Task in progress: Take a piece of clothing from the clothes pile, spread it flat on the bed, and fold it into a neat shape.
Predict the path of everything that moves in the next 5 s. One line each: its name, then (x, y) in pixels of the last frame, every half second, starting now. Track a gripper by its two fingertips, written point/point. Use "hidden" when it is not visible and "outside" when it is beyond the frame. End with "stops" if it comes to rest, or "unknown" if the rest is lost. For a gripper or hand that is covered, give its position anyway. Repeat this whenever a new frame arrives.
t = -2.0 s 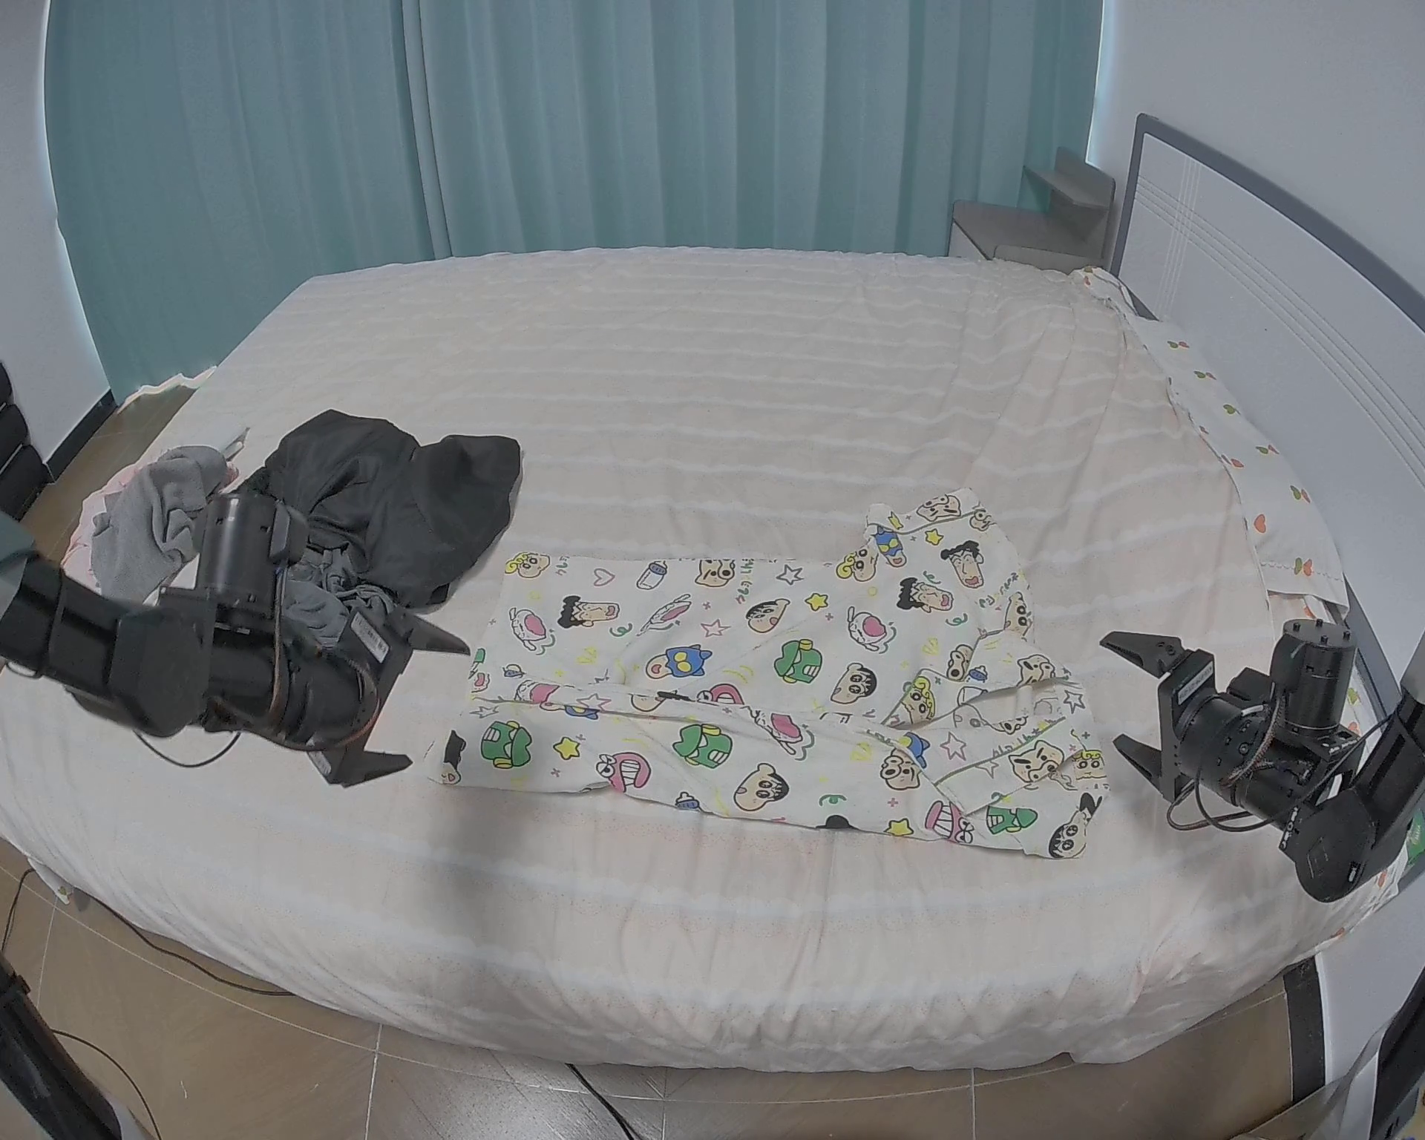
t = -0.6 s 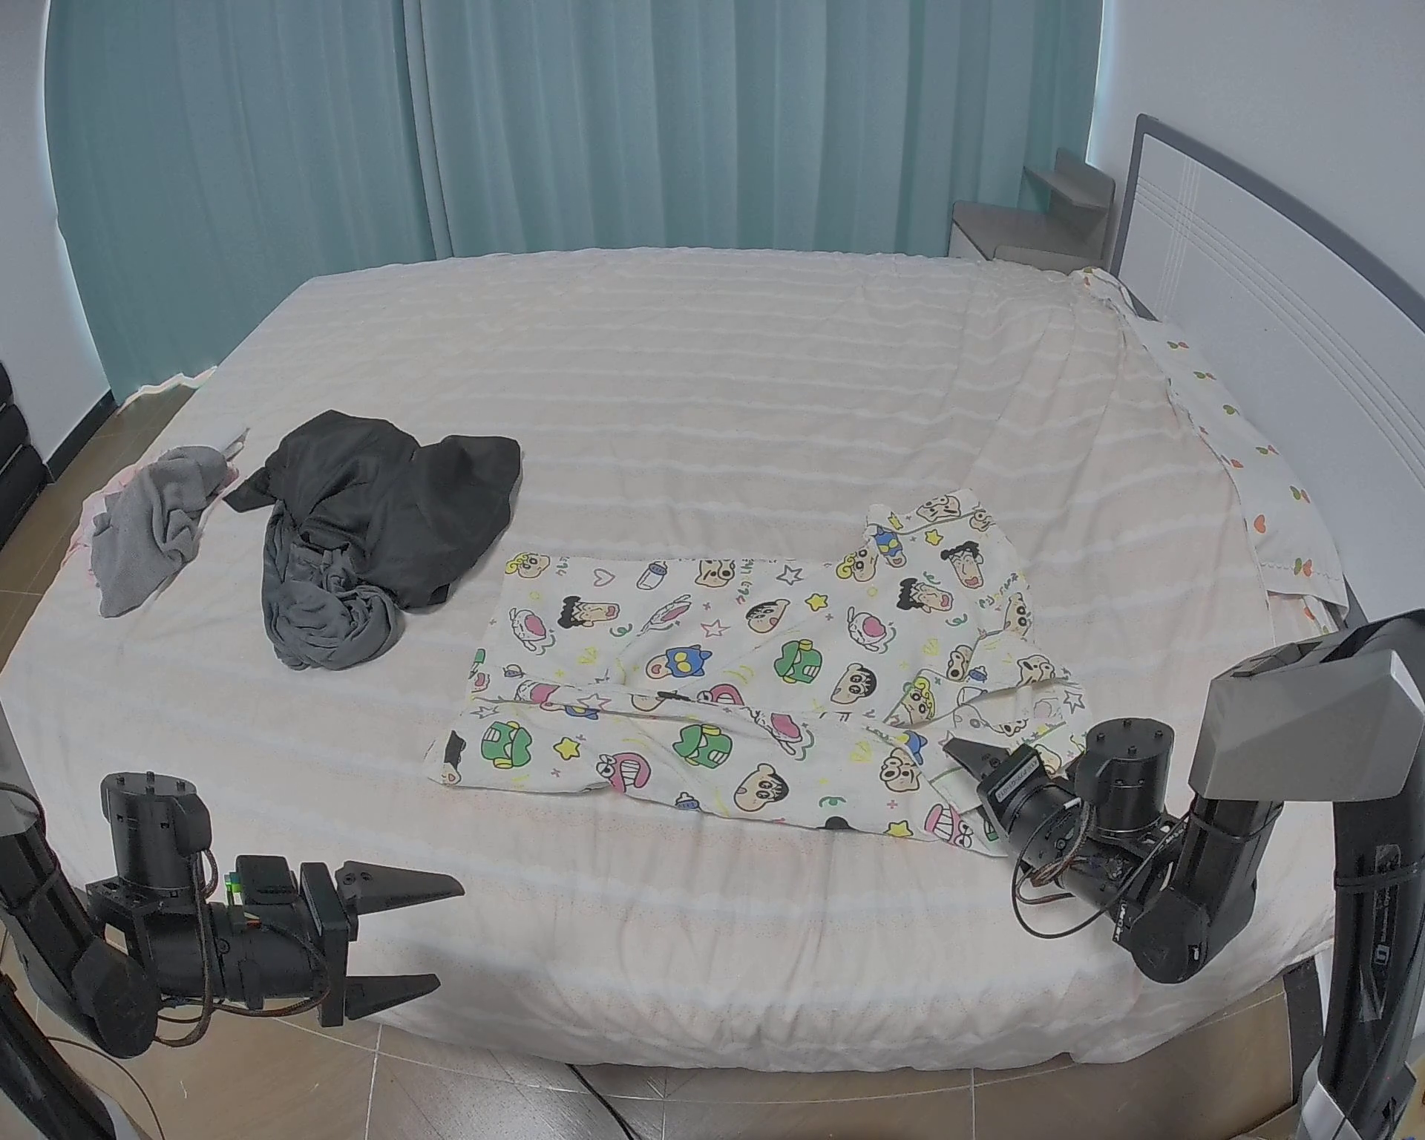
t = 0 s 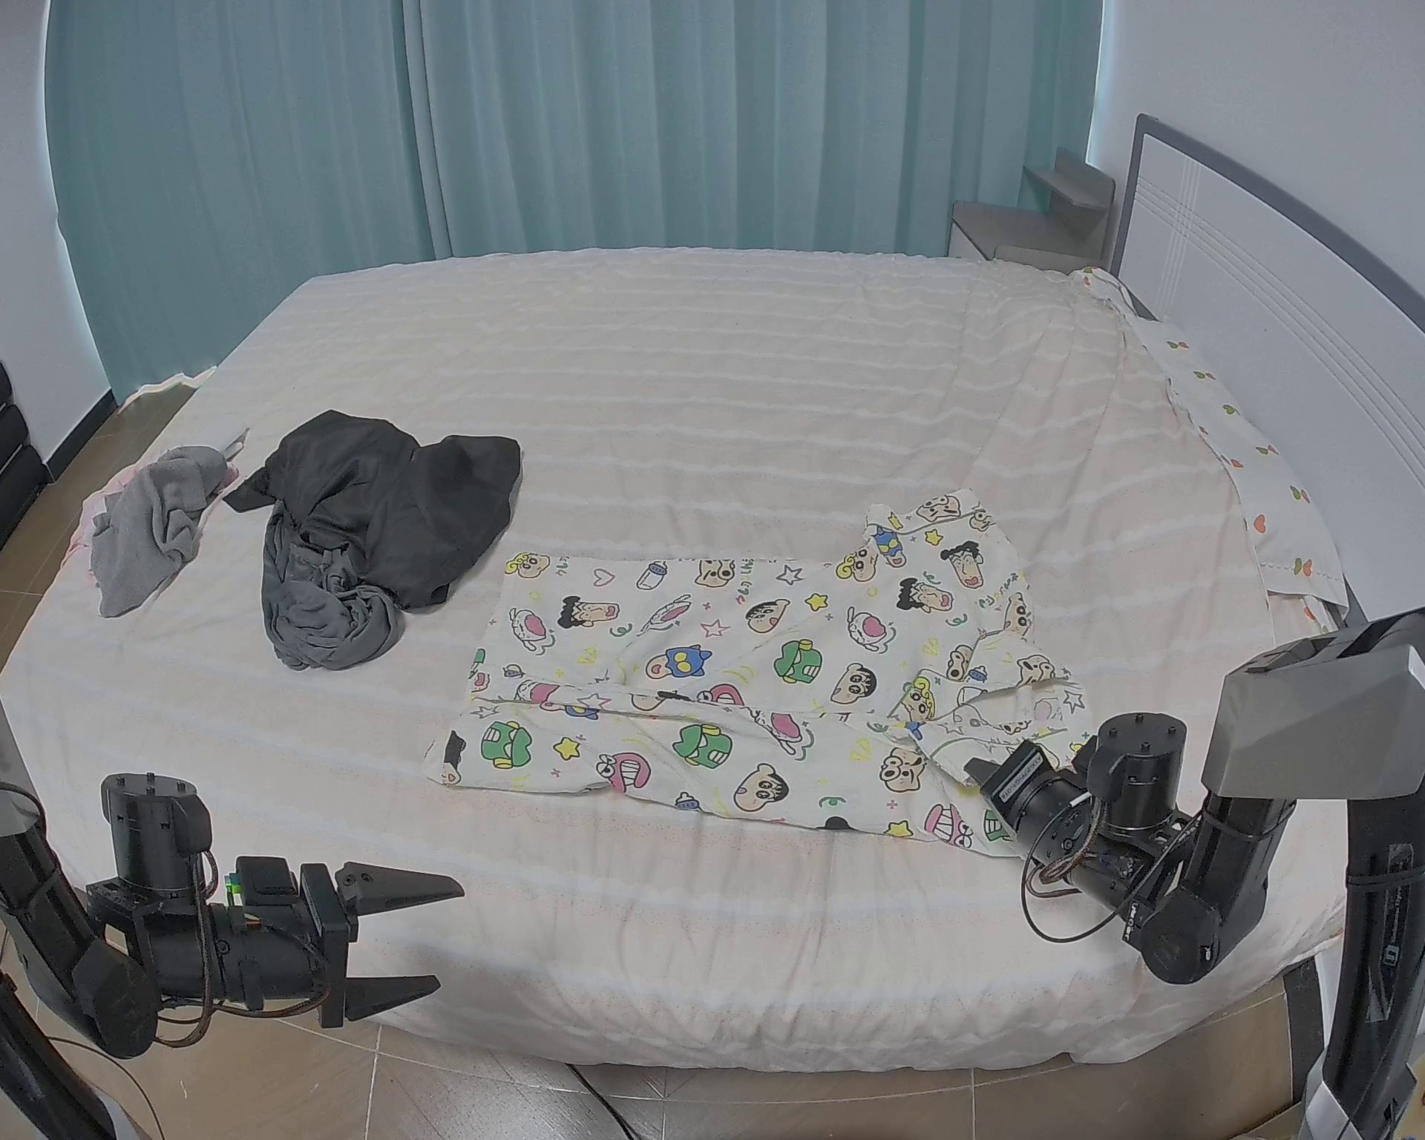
robot's left gripper: (433, 977)/(451, 888) (433, 978)/(451, 889) (433, 978)/(451, 889) (433, 978)/(451, 889) (433, 978)/(451, 889) (433, 978)/(451, 889) (433, 979)/(451, 890) (375, 851)/(403, 766) (330, 711)/(406, 654) (364, 699)/(452, 661) (409, 713)/(495, 665)
robot's right gripper: (971, 755)/(973, 758) (975, 727)/(977, 730) (984, 711)/(987, 714) (966, 744)/(969, 746) (908, 760)/(973, 796) (928, 694)/(1000, 752) (1000, 730)/(1050, 801) (991, 834)/(1026, 899) (981, 862)/(1018, 924) (977, 865)/(1015, 925) (968, 872)/(1007, 931)

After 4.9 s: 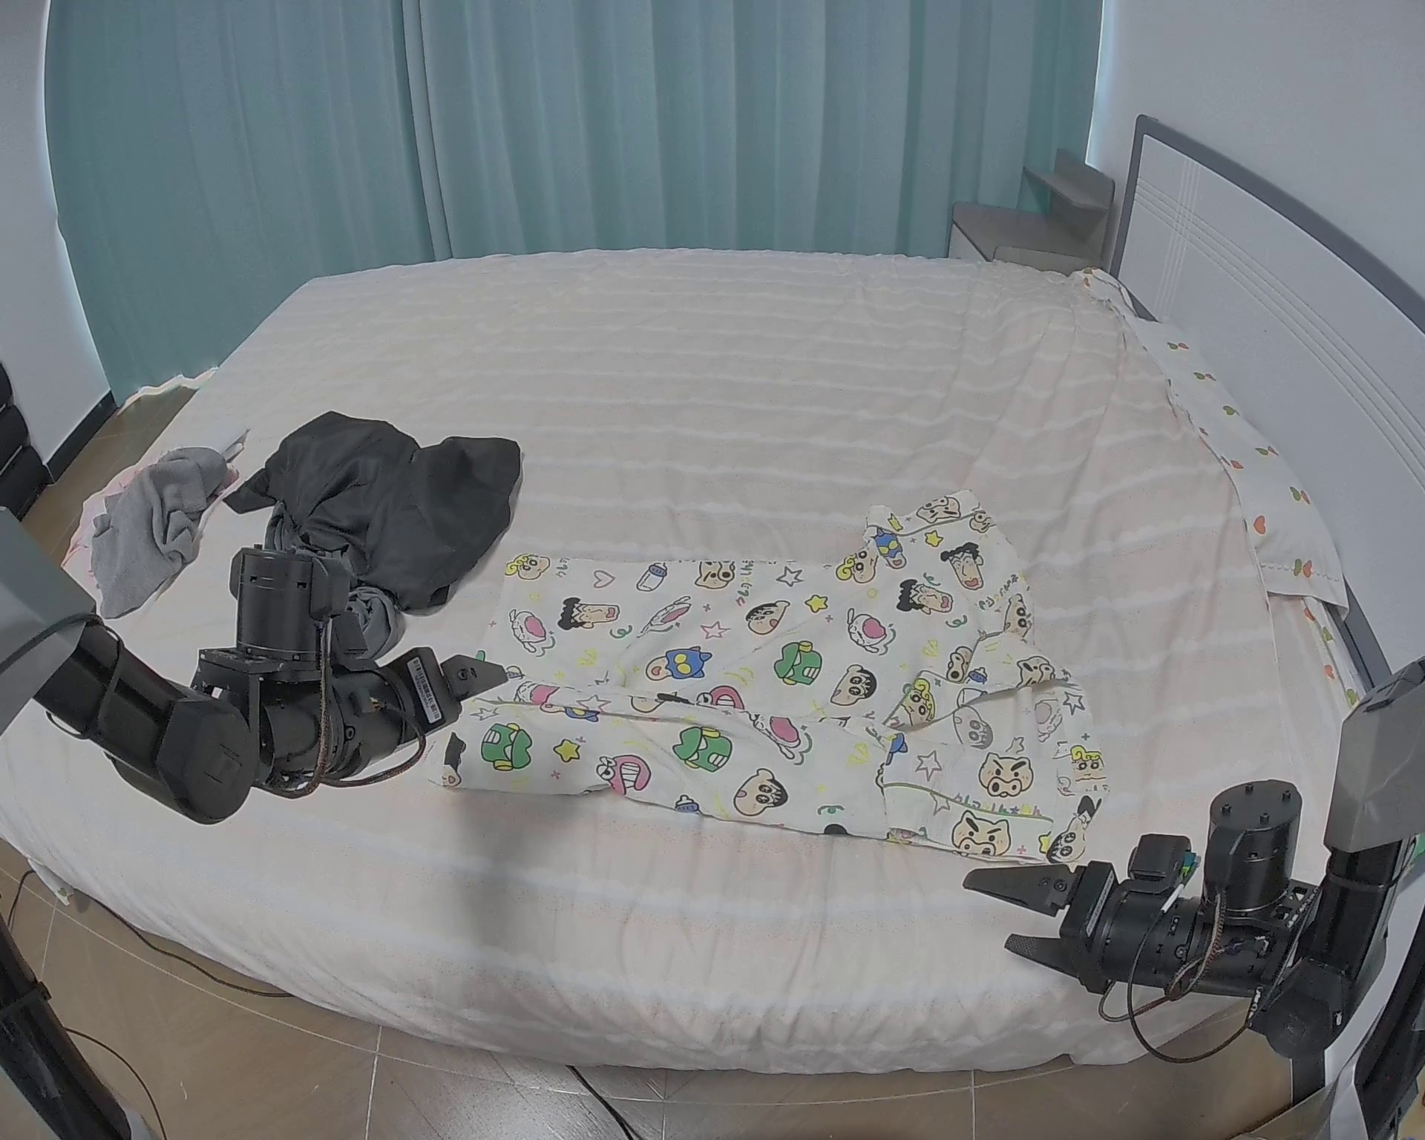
white cartoon-print shirt: (795, 688) (798, 726) (799, 737) stops
robot's left gripper: (403, 719)/(490, 671) (413, 713)/(502, 686) (434, 739)/(517, 710) (440, 759)/(521, 730) (450, 765)/(519, 739) (476, 754)/(480, 752) (435, 770)/(440, 768) (414, 768)/(418, 766) (392, 763)/(396, 761) (379, 737)/(383, 734) (379, 673)/(382, 669)

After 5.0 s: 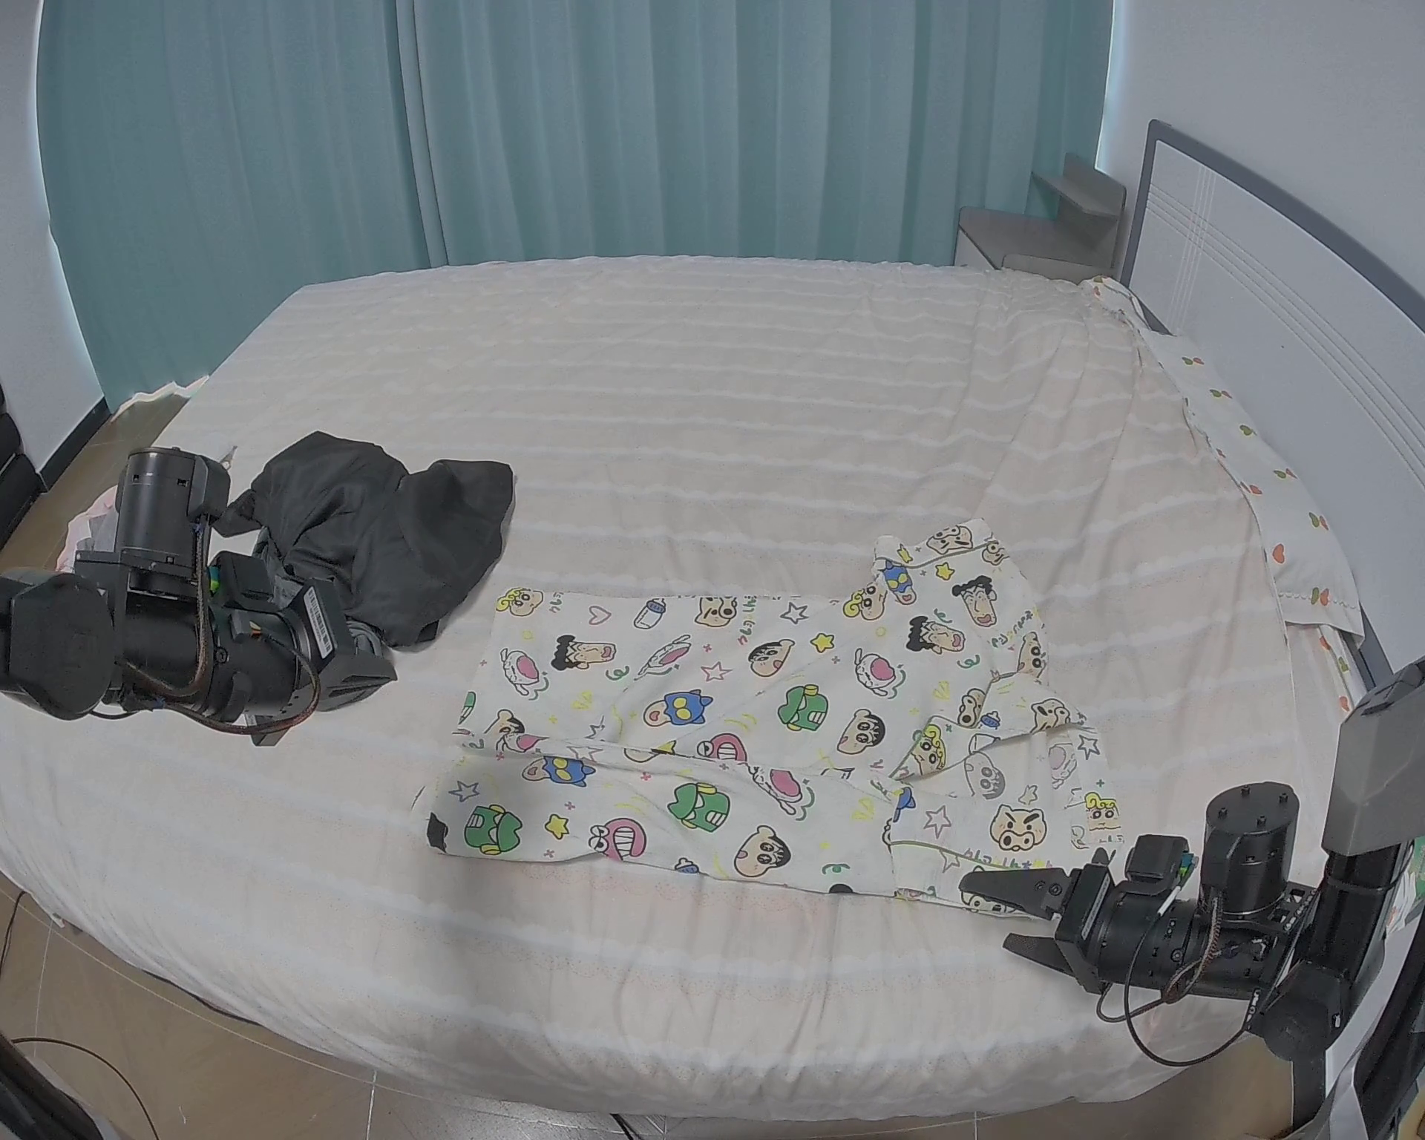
white cartoon-print shirt: (790, 741) (793, 793) (794, 830) (795, 853) stops
robot's left gripper: (379, 673)/(382, 669) (401, 636)/(405, 632) (414, 621)/(418, 618) (477, 625)/(482, 623) (485, 652)/(489, 649) (449, 655)/(472, 640) (431, 695)/(507, 650) (455, 706)/(533, 663) (471, 707)/(548, 666) (518, 686)/(525, 682) (497, 669)/(500, 667)
robot's right gripper: (967, 872)/(1008, 928) (968, 871)/(1010, 927) (968, 871)/(1009, 926) (968, 873)/(1011, 926) (963, 883)/(1008, 933) (960, 889)/(1006, 939) (956, 894)/(1004, 942) (955, 895)/(1003, 943) (955, 896)/(1002, 944) (963, 879)/(1011, 925) (1018, 714)/(1070, 762)

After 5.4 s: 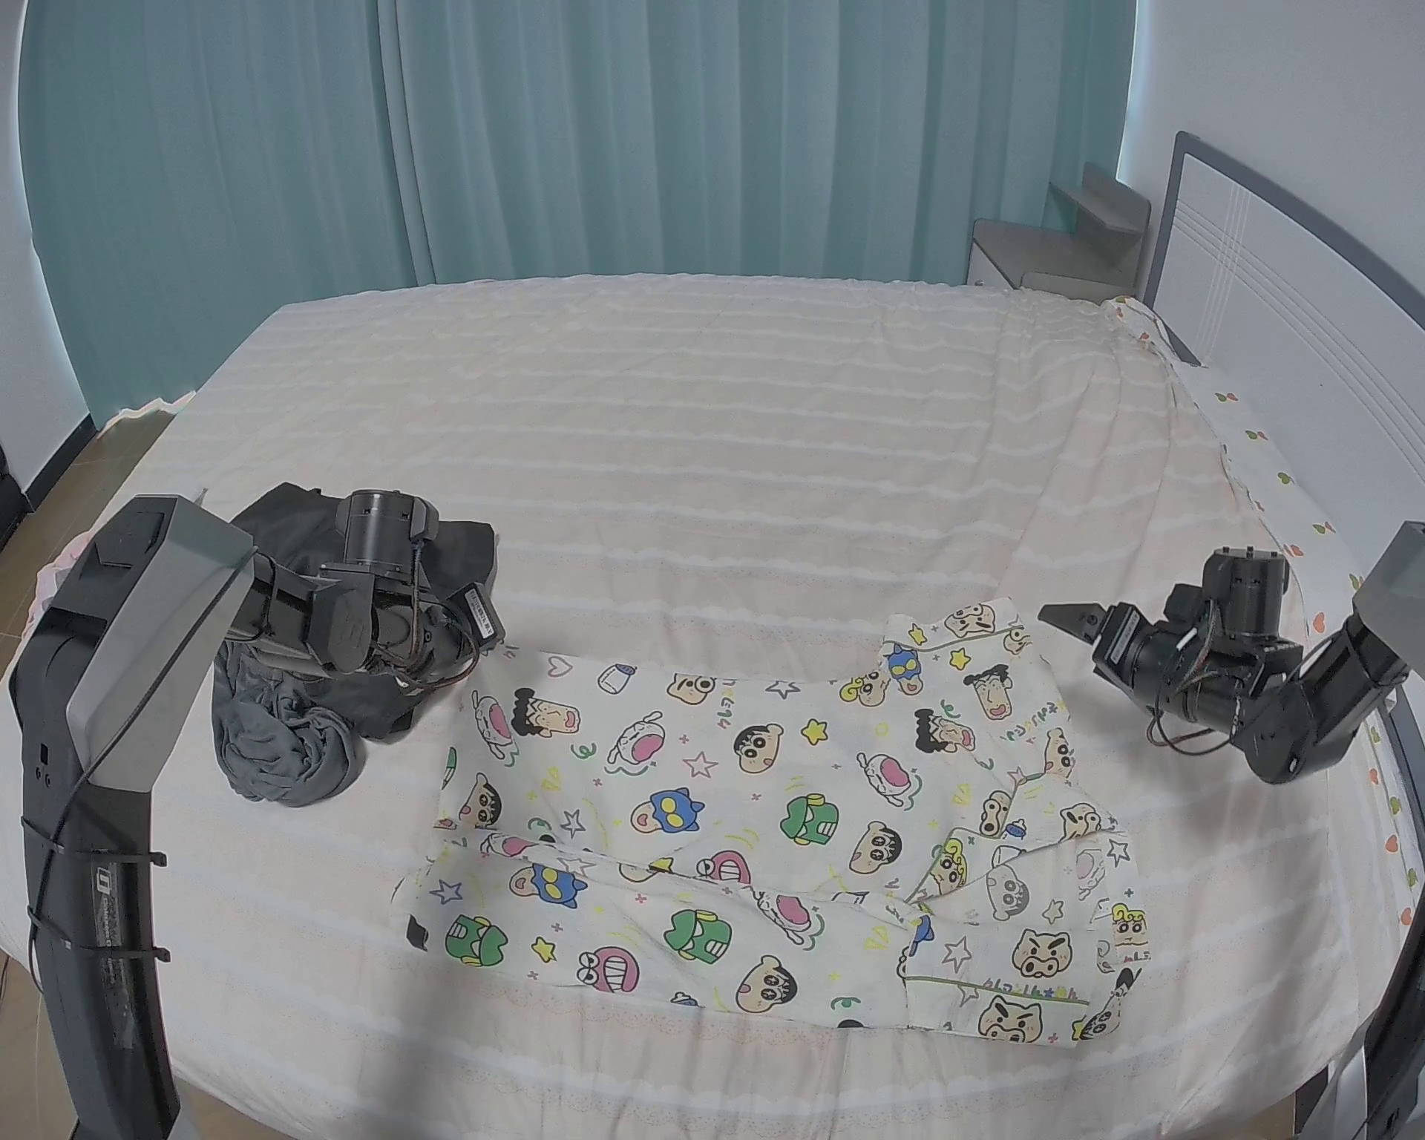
robot's left gripper: (480, 640)/(483, 638) (474, 632)/(477, 629) (477, 635)/(481, 633) (488, 636)/(491, 634) (513, 623)/(516, 621) (517, 610)/(520, 608) (522, 597)/(526, 595) (523, 583)/(527, 581) stops
robot's right gripper: (1043, 605)/(1097, 657) (1020, 610)/(1083, 648) (971, 628)/(1038, 662) (971, 640)/(1023, 665) (1004, 659)/(1007, 660) (1007, 651)/(1010, 653) (1013, 647)/(1016, 649) (1022, 630)/(1025, 632) (1036, 621)/(1038, 622) (1002, 628)/(1052, 657) (979, 632)/(1021, 656)

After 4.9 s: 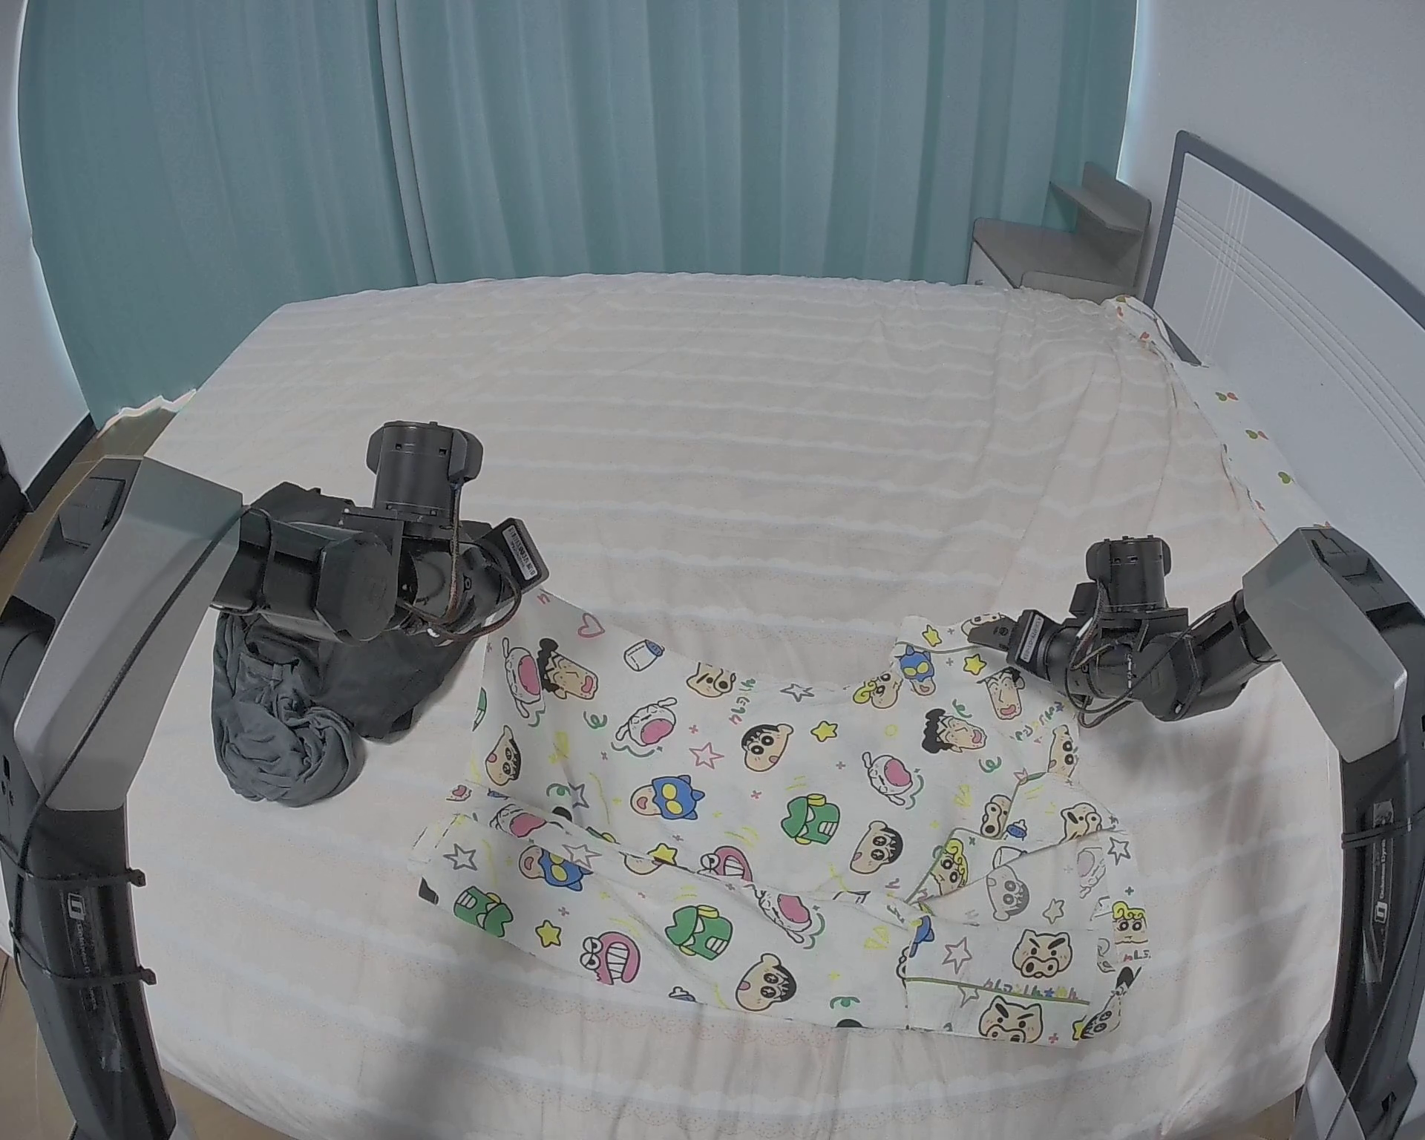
white cartoon-print shirt: (793, 828) (793, 830) (790, 826) (788, 828) (790, 855) (797, 886) (804, 902) stops
robot's left gripper: (513, 579)/(517, 576) (510, 589)/(514, 587) (491, 579)/(495, 576) (473, 590)/(476, 588) (474, 644)/(477, 642) (481, 713)/(485, 711) (493, 768)/(497, 766) (493, 777)/(497, 775) (461, 800)/(539, 760) (435, 782)/(520, 732) (401, 783)/(475, 719)
robot's right gripper: (973, 627)/(1034, 662) (1012, 643)/(1015, 645) (1029, 637)/(1032, 639) (1040, 655)/(1042, 657) (1047, 714)/(1050, 715) (1048, 788)/(1051, 789) (1053, 843)/(1056, 843) (1060, 861)/(1062, 862) (1042, 857)/(1085, 865) (1076, 825)/(1129, 840) (1107, 808)/(1159, 827)

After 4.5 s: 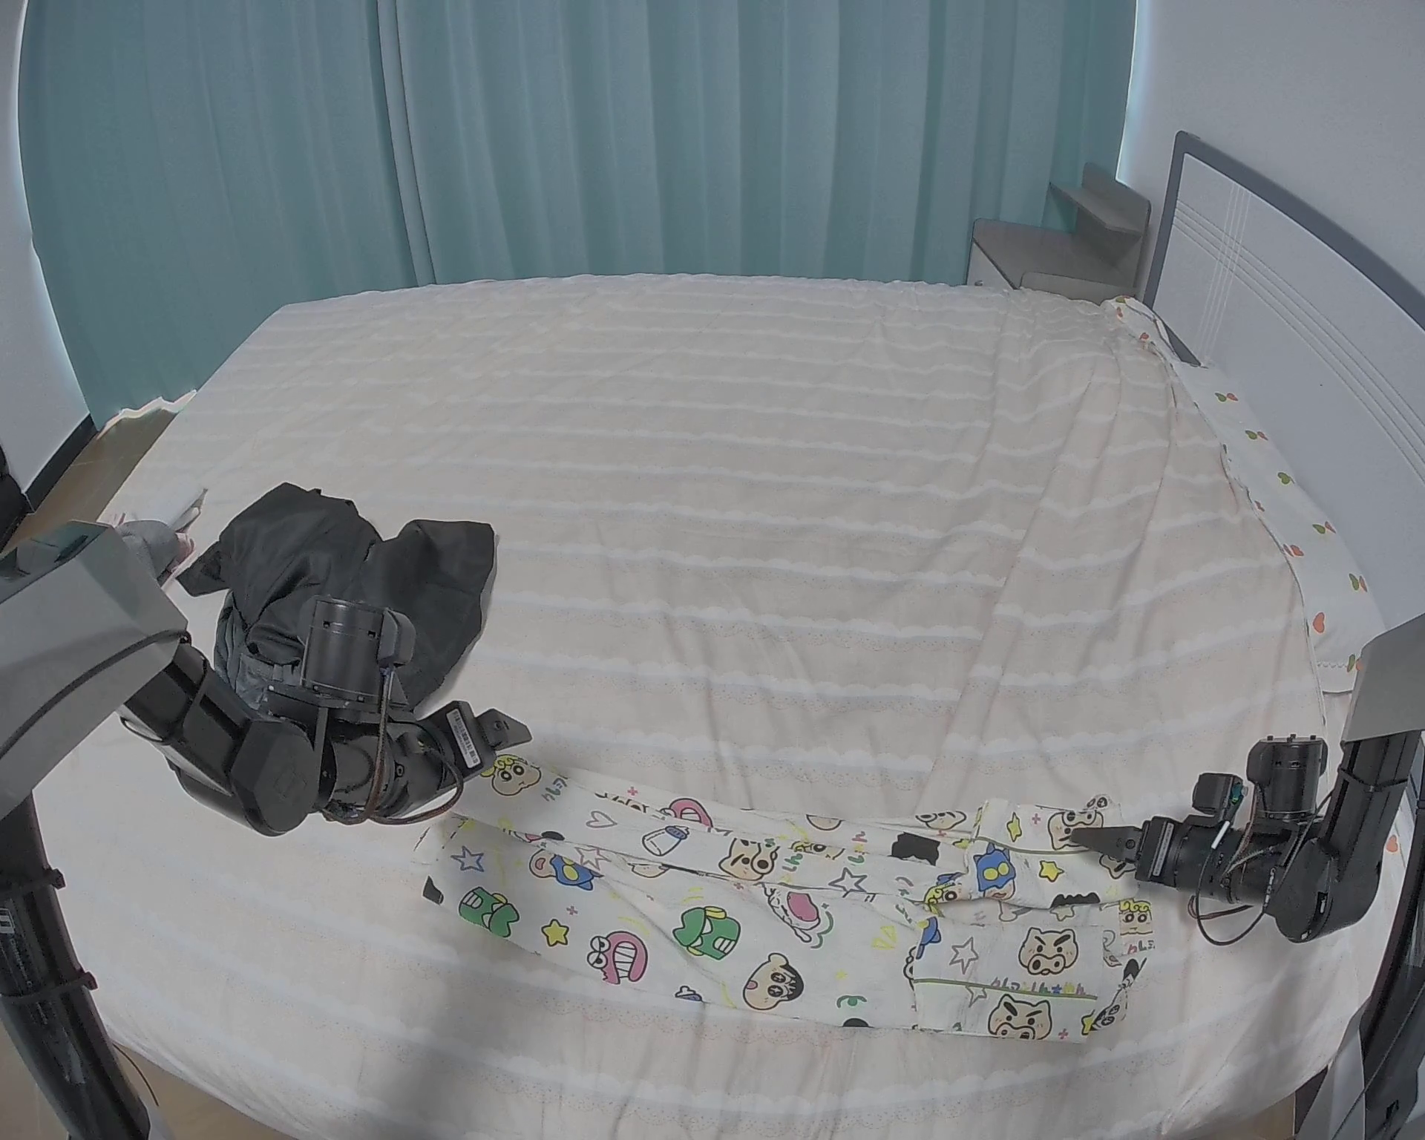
robot's left gripper: (435, 782)/(520, 732) (401, 783)/(475, 719) (390, 830)/(431, 737) (396, 877)/(419, 795) (401, 899)/(425, 817) (402, 902)/(426, 820) (403, 906)/(427, 824) stops
robot's right gripper: (1076, 825)/(1129, 840) (1107, 808)/(1159, 827) (1151, 739)/(1200, 763) (1087, 724)/(1140, 745) (1059, 758)/(1115, 772) (1087, 791)/(1091, 792) (1113, 781)/(1115, 782) (1103, 759)/(1160, 774) (1051, 718)/(1114, 726) (933, 796)/(1006, 804) (894, 833)/(971, 835)

